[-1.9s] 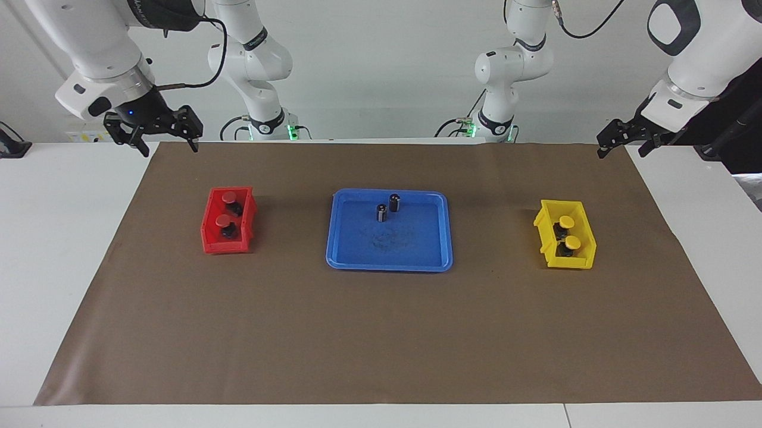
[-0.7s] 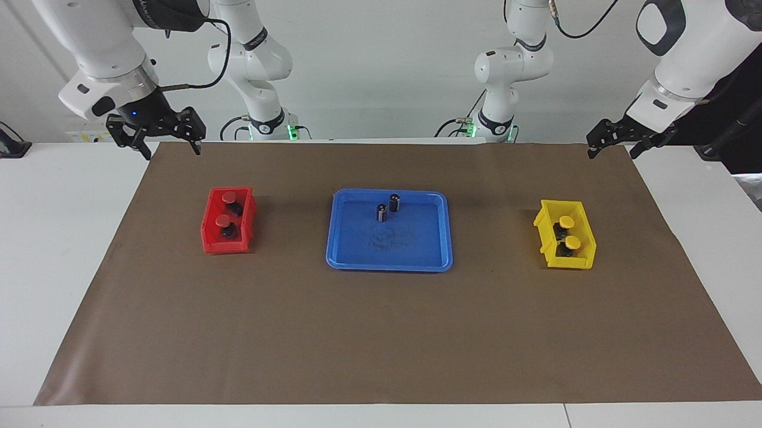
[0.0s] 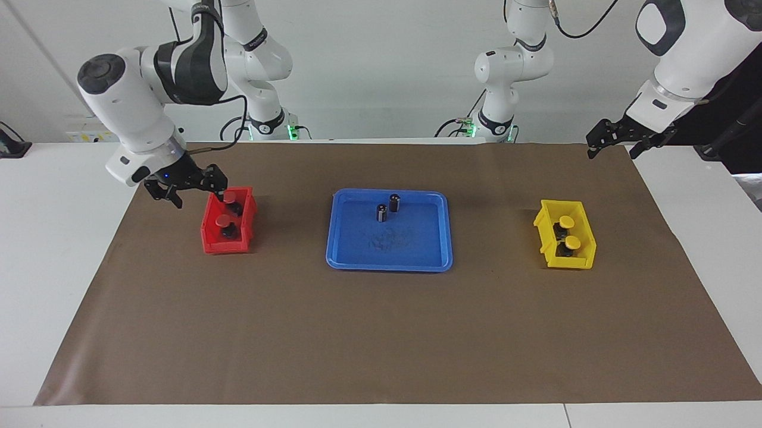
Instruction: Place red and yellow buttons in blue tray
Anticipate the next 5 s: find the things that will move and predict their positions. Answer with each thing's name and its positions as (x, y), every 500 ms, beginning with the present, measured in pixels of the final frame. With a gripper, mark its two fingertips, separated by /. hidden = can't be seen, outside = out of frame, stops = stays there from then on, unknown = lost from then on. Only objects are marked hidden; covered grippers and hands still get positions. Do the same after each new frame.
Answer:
red push button: (226, 227) (226, 227) (226, 227) (226, 227) (226, 227) (226, 227) (221, 220) (257, 220) (338, 233) (368, 240) (373, 239)
robot's left gripper: (594, 155)/(633, 155) (597, 155)/(636, 155) (598, 155)/(636, 155) (597, 155)/(635, 155) (597, 158)/(636, 157) (593, 177)/(630, 176) (582, 215)/(615, 214) (573, 238)/(602, 236) (573, 240)/(597, 238) (569, 244)/(592, 242) (559, 243)/(581, 241)
robot's right gripper: (182, 205)/(220, 199) (202, 222)/(231, 219) (206, 225)/(233, 222) (210, 226)/(235, 224) (214, 227)/(237, 224) (219, 227)/(234, 225) (213, 220)/(228, 218) (243, 217)/(260, 214) (338, 231)/(354, 231) (364, 242)/(378, 241) (368, 239)/(383, 239)

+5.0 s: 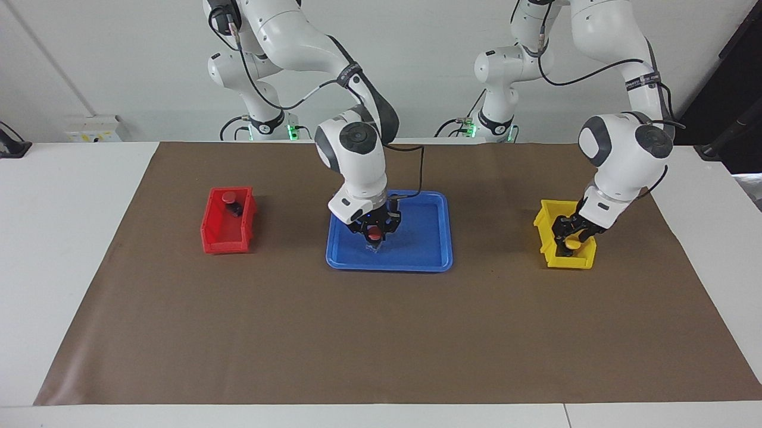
yellow push button: (569, 246) (569, 246) (569, 246) (569, 246) (569, 246) (569, 246) (569, 243) (556, 227) (470, 224) (423, 236) (412, 241)
robot's left gripper: (558, 243)/(581, 241) (560, 244)/(583, 241) (561, 244)/(583, 241) (562, 245)/(584, 242) (564, 245)/(586, 242) (565, 246)/(583, 244) (569, 246)/(583, 244) (556, 219)/(570, 216) (460, 221)/(475, 218) (417, 234)/(431, 232) (408, 240)/(421, 238)
robot's right gripper: (368, 239)/(383, 239) (366, 238)/(380, 238) (357, 237)/(387, 237) (287, 230)/(323, 229) (208, 211)/(242, 207) (206, 200)/(232, 196) (215, 204)/(240, 200) (219, 203)/(241, 199) stops

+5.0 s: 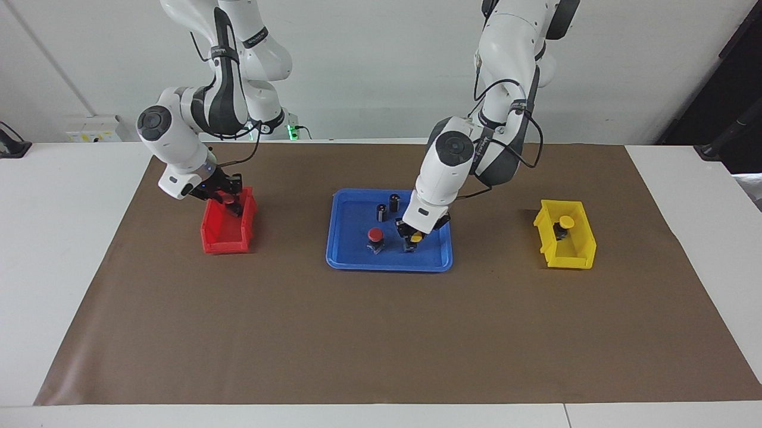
red push button: (232, 203) (231, 203) (221, 200) (266, 211) (331, 237) (344, 244) stops
robot's left gripper: (407, 240)/(421, 237) (402, 242)/(417, 239) (401, 242)/(419, 238) (431, 228)/(462, 222) (542, 219)/(577, 216) (589, 212)/(622, 208) (575, 222)/(600, 218) (565, 223)/(590, 220) (562, 224)/(586, 221) (562, 225)/(583, 222) (557, 225)/(578, 222)
robot's right gripper: (221, 201)/(238, 198) (223, 201)/(237, 198) (213, 196)/(228, 193) (248, 202)/(264, 201) (322, 231)/(337, 230) (336, 239)/(351, 239) (335, 239)/(350, 238) (333, 238)/(351, 238) (312, 238)/(346, 238) (242, 213)/(281, 216) (172, 178)/(213, 183)

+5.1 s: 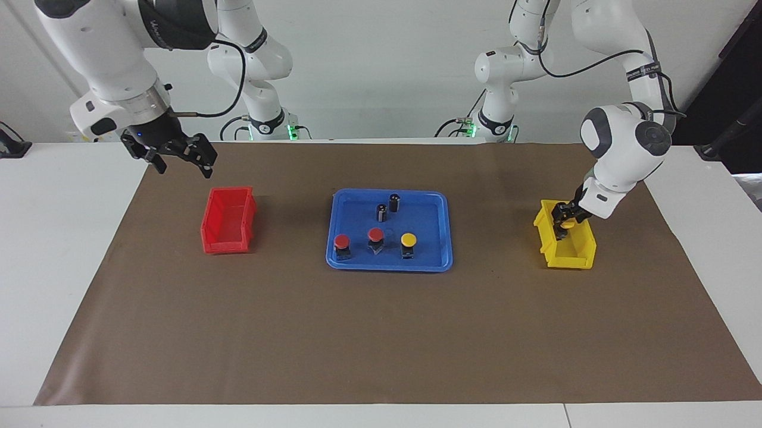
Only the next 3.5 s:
yellow push button: (563, 227) (564, 228) (570, 224) (532, 224) (459, 230) (442, 238) (432, 241) (432, 241)
robot's left gripper: (558, 226)/(578, 222) (561, 226)/(574, 223) (582, 214)/(597, 212) (517, 220)/(532, 218) (446, 227)/(461, 225) (429, 238)/(443, 236) (425, 239)/(442, 236) (427, 230)/(457, 226)

